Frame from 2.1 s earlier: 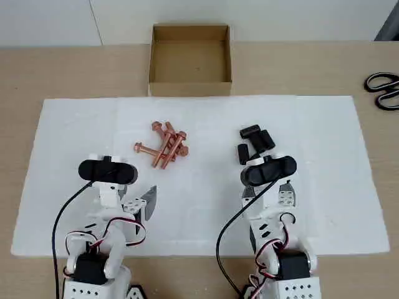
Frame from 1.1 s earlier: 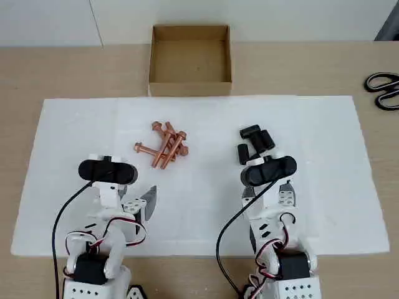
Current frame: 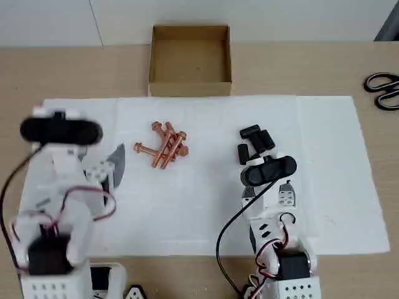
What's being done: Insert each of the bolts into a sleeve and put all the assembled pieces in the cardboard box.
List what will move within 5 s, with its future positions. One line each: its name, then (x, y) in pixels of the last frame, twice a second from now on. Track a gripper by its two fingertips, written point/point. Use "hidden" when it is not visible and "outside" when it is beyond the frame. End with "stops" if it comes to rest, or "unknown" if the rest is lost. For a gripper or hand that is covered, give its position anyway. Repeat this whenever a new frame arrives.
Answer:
left gripper: (84, 143)/(123, 144) (100, 142)/(135, 144) (116, 141)/(147, 144) (120, 141)/(149, 143) (120, 141)/(149, 143) (120, 135)/(150, 137) (122, 141)/(152, 143) stops
right gripper: (249, 184)/(289, 180) (252, 181)/(293, 175) (254, 179)/(297, 170) (314, 138)/(367, 138) (300, 117)/(358, 106) (264, 141)/(300, 136) (240, 148)/(272, 143) (235, 148)/(264, 142) (231, 156)/(259, 150) (232, 151)/(259, 146) (234, 153)/(258, 148)

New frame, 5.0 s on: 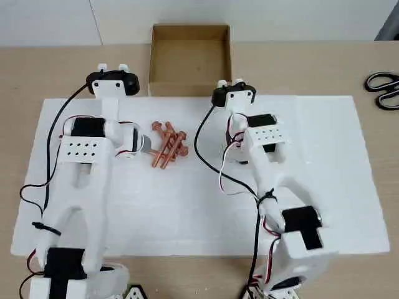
copper bolt: (163, 149) (163, 149) (163, 149) (163, 149) (163, 149) (159, 148) (152, 145) (153, 141) (149, 133) (134, 147) (127, 175)
left gripper: (122, 144)/(151, 146) (122, 144)/(151, 146) (124, 145)/(152, 147) (130, 144)/(156, 147) (146, 137)/(169, 141) (149, 138)/(165, 140) (152, 138)/(159, 141) (152, 135)/(159, 138) (147, 127)/(155, 129) (133, 140)/(140, 142) (126, 167)/(134, 169)
right gripper: (234, 153)/(258, 148) (236, 153)/(252, 151) (245, 151)/(258, 149) (255, 148)/(268, 147) (255, 149)/(267, 147) (255, 149)/(267, 147) (255, 149)/(267, 147) (255, 149)/(267, 147) (255, 149)/(267, 147) (255, 149)/(267, 147) (251, 150)/(264, 148)

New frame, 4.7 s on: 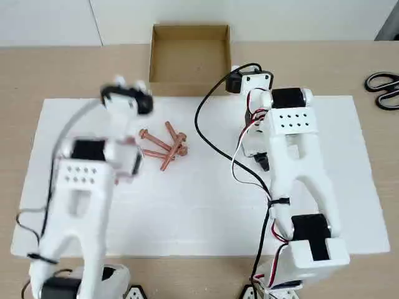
copper bolt: (123, 161) (130, 183) (135, 202) (141, 205) (142, 206) (141, 206) (141, 204) (141, 203) (140, 197) (137, 171) (134, 140)
left gripper: (122, 153)/(130, 156) (129, 175)/(137, 179) (135, 193)/(142, 197) (141, 198)/(148, 202) (137, 194)/(151, 200) (137, 196)/(151, 201) (139, 197)/(148, 201) (140, 196)/(147, 200) (139, 190)/(147, 193) (135, 164)/(143, 167) (131, 134)/(139, 136)
right gripper: (255, 149)/(267, 147) (249, 151)/(261, 148) (244, 152)/(256, 149) (244, 152)/(256, 149) (244, 152)/(256, 149) (244, 152)/(256, 149) (244, 152)/(256, 149) (244, 152)/(256, 149) (244, 152)/(256, 149) (252, 146)/(265, 143) (263, 139)/(276, 135)

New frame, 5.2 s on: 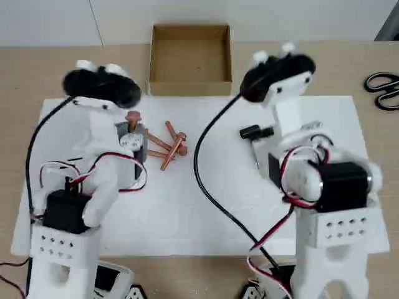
copper bolt: (132, 128) (152, 108) (180, 105) (181, 106) (207, 116) (214, 127) (213, 134) (211, 143) (210, 151) (213, 158) (215, 162)
left gripper: (129, 122)/(137, 123) (147, 102)/(156, 103) (176, 97)/(188, 98) (178, 98)/(190, 98) (203, 110)/(214, 111) (210, 120)/(221, 122) (209, 127)/(220, 128) (207, 138)/(217, 139) (207, 147)/(217, 148) (204, 149)/(225, 154) (178, 140)/(215, 144)
right gripper: (267, 136)/(281, 131) (241, 141)/(254, 136) (220, 157)/(234, 152) (211, 158)/(227, 153) (208, 161)/(224, 156) stops

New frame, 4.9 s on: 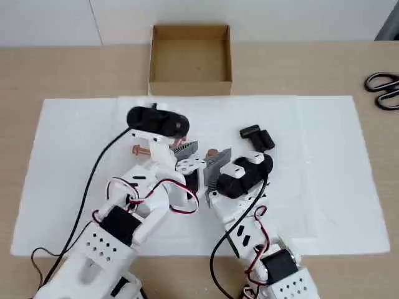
copper bolt: (213, 162) (221, 164) hidden hidden hidden hidden hidden hidden (220, 66) stops
black sleeve: (214, 164) (221, 167) hidden hidden hidden hidden hidden hidden (222, 72) stops
left gripper: (197, 142)/(231, 148) (100, 132)/(153, 127) (53, 163)/(103, 152) (44, 169)/(93, 157) (47, 173)/(96, 163) (49, 176)/(97, 166) (49, 176)/(98, 166) (52, 175)/(101, 167) (66, 170)/(115, 167) stops
right gripper: (208, 163)/(223, 158) (214, 165)/(229, 161) (235, 127)/(249, 122) (220, 59)/(233, 55) (207, 48)/(228, 41) (204, 55)/(228, 47) (203, 55)/(228, 46) (209, 41)/(236, 33) (230, 33)/(261, 28) (293, 47)/(334, 45) (291, 86)/(334, 82)

